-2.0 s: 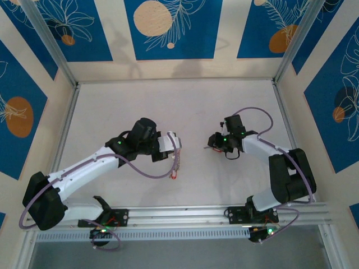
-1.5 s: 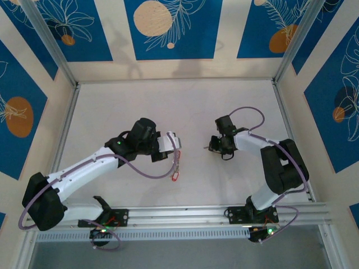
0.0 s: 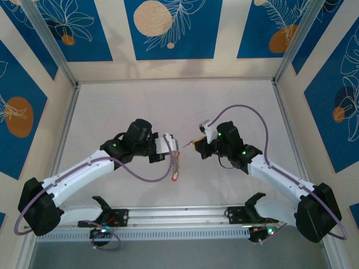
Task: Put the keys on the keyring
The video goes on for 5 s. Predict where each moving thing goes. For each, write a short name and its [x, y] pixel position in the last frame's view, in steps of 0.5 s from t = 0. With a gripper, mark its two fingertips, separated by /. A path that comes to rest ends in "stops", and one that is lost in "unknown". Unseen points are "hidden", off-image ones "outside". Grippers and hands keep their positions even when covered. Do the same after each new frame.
large metal keyring disc: [176, 156] [176, 157] [176, 156] [175, 156] [175, 156] [175, 156] [175, 155] [177, 157] [179, 159] [182, 161] [183, 161]
key with red tag: [191, 144] [182, 156] [178, 158] [178, 160] [178, 160] [178, 158] [179, 158] [180, 161] [181, 163] [185, 163] [185, 165]
robot's left gripper: [173, 148]/[173, 148] [173, 149]/[173, 149] [174, 149]/[174, 149] [174, 149]/[174, 149] [174, 149]/[174, 149] [174, 149]/[174, 149] [174, 147]/[174, 147] [175, 149]/[175, 149] [179, 152]/[179, 152] [181, 154]/[181, 154] [181, 154]/[181, 154]
robot's right gripper: [194, 143]/[194, 143] [181, 154]/[181, 153] [180, 151]/[180, 151] [178, 151]/[179, 151] [179, 148]/[179, 147] [180, 146]/[180, 146] [180, 146]/[180, 146] [187, 153]/[190, 146] [183, 156]/[185, 150] [185, 154]/[186, 152] [186, 156]/[187, 152]

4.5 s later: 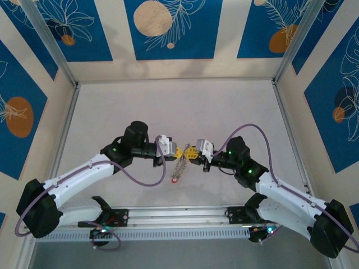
robot's right gripper: [185, 153]/[186, 152] [186, 156]/[187, 152] [184, 158]/[185, 155] [183, 157]/[184, 156] [186, 158]/[186, 157] [186, 159]/[186, 159] [183, 158]/[183, 158] [182, 158]/[183, 154] [185, 157]/[185, 154] [182, 158]/[182, 156] [180, 158]/[180, 157]

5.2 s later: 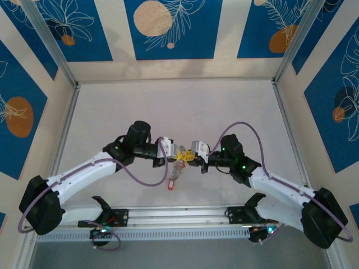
key with red tag: [183, 167] [194, 170] [189, 173] [188, 171] [187, 170] [187, 170] [184, 169] [184, 168] [185, 167] stops
key with red tag: [171, 183] [182, 178] [182, 179] [183, 179] [183, 179] [183, 179] [179, 182] [175, 182] stops

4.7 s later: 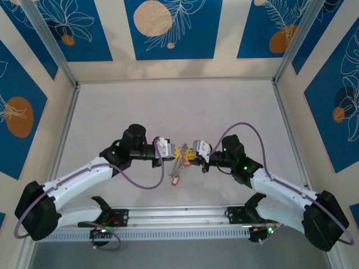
key with red tag: [186, 165] [184, 165] [184, 166] [176, 167] [170, 169] [168, 163] [175, 165] [179, 167] [176, 166] [174, 168] [174, 169]
key with red tag: [174, 180] [174, 180] [174, 182] [175, 181] [177, 178] [177, 169] [179, 179] [183, 182] [169, 179] [176, 185] [176, 185]
robot's right gripper: [184, 155]/[184, 155] [182, 156]/[183, 152] [183, 156]/[184, 151] [180, 157]/[180, 154] [183, 152]/[183, 152] [187, 151]/[188, 148] [184, 156]/[186, 150] [181, 156]/[182, 153] [182, 156]/[182, 156] stops

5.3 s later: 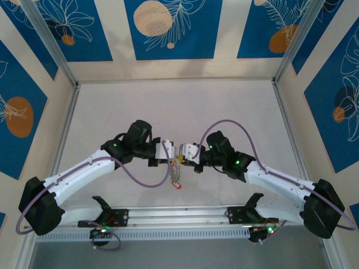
key with red tag: [174, 169] [174, 169] [176, 168] [175, 174] [176, 173] [175, 173] [175, 173] [167, 172] [181, 169] [188, 170] [188, 173]
key with red tag: [176, 185] [177, 185] [183, 181] [184, 184] [183, 183] [181, 184] [181, 180] [173, 182] [178, 179] stops

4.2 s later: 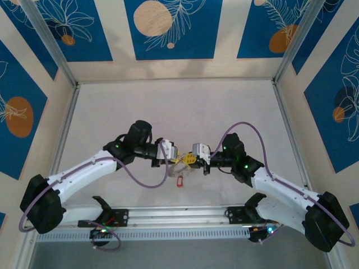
key with red tag: [188, 168] [188, 171] [188, 174] [188, 177] [187, 175] [186, 172] [187, 171] [188, 172] [186, 172] [184, 171] [182, 171]
key with red tag: [180, 182] [178, 181] [176, 180] [174, 179] [173, 179] [173, 178] [174, 177] [174, 178] [174, 179] stops
robot's left gripper: [180, 155]/[180, 159] [179, 157]/[179, 157] [179, 155]/[179, 155] [179, 152]/[179, 152] [179, 151]/[179, 151] [178, 150]/[178, 150] [178, 148]/[178, 155] [176, 150]/[176, 159] [176, 156]/[175, 162] [175, 161]/[175, 161] [177, 158]/[177, 158]

